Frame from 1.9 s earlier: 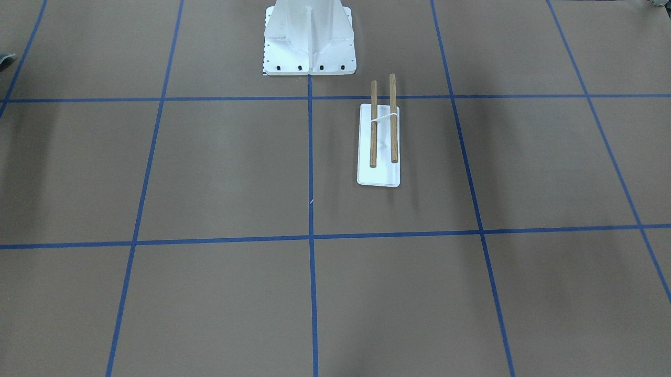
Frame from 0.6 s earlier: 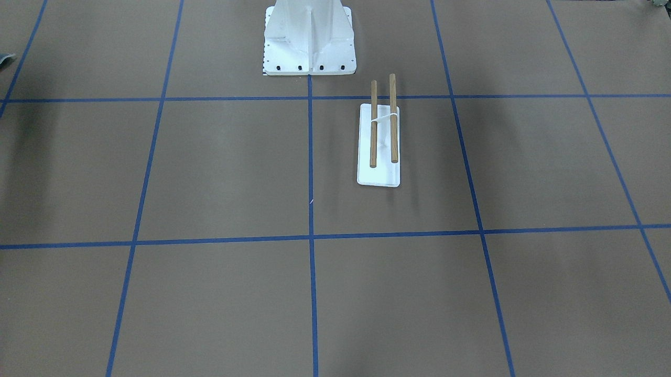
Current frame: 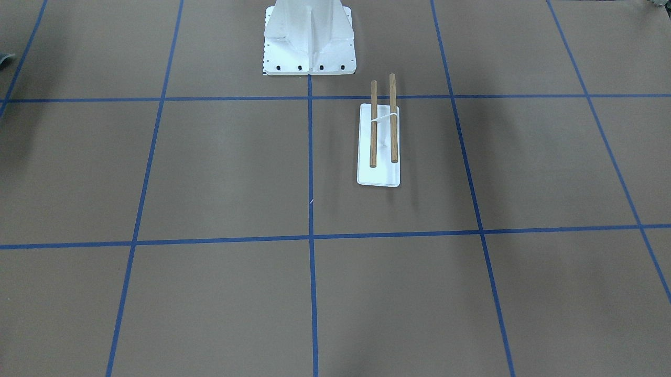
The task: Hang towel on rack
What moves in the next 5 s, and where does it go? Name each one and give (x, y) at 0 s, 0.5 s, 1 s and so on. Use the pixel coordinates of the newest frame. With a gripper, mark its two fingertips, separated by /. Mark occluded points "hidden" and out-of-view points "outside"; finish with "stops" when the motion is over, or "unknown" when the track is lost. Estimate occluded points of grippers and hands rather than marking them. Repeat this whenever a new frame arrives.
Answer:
grey and blue towel: (3, 62) (3, 62) (3, 62) (3, 62) (3, 62) (3, 62) (3, 61) (2, 62) (1, 104) (25, 137) (60, 165)

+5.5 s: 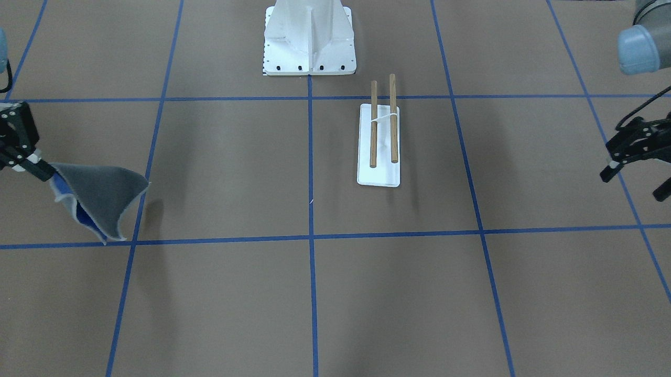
grey and blue towel: (99, 197) (193, 182) (267, 168) (301, 157) (308, 153) (313, 151) (314, 151) (314, 153) (314, 154) (322, 162) (335, 172)
robot's left gripper: (652, 198)/(602, 180) (499, 181)/(461, 173) (396, 153)/(361, 154) (352, 141)/(318, 145) (337, 136)/(304, 141) (332, 138)/(305, 142) (321, 136)/(303, 138) (315, 137)/(309, 137) (312, 135)/(311, 135) (315, 137)/(314, 137) (335, 148)/(334, 148)
robot's right gripper: (54, 177)/(53, 177) (181, 155)/(180, 155) (259, 127)/(259, 127) (297, 112)/(297, 112) (311, 105)/(311, 105) (313, 103)/(312, 103) (314, 103)/(313, 103) (314, 101)/(313, 102) (313, 102)/(312, 102) (320, 80)/(301, 94) (292, 75)/(248, 96)

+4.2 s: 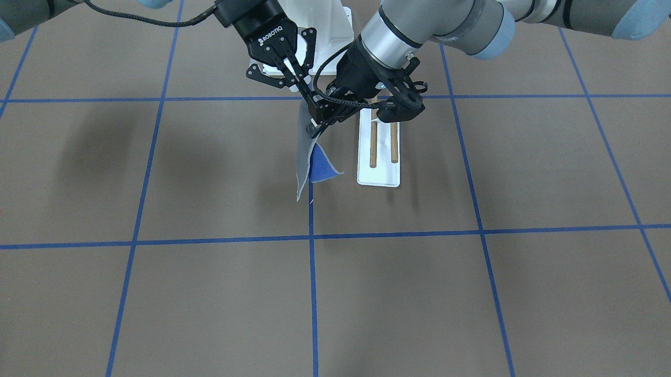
grey and blue towel: (313, 155) (326, 165) (342, 171) (359, 155) (376, 139) (387, 137) (393, 145) (390, 148) (383, 148) stops
robot's left gripper: (312, 135)/(311, 135) (319, 140)/(319, 140) (343, 146)/(343, 147) (362, 116)/(361, 115) (391, 111)/(391, 111) (420, 124)/(420, 124) (435, 143)/(435, 143) (446, 156)/(433, 155) (492, 167)/(456, 161) (619, 183)/(571, 174) outside
robot's right gripper: (312, 101)/(312, 102) (319, 70)/(292, 90) (270, 84)/(224, 101) (182, 135)/(129, 145) (78, 199)/(16, 212) (5, 217)/outside outside outside outside outside outside

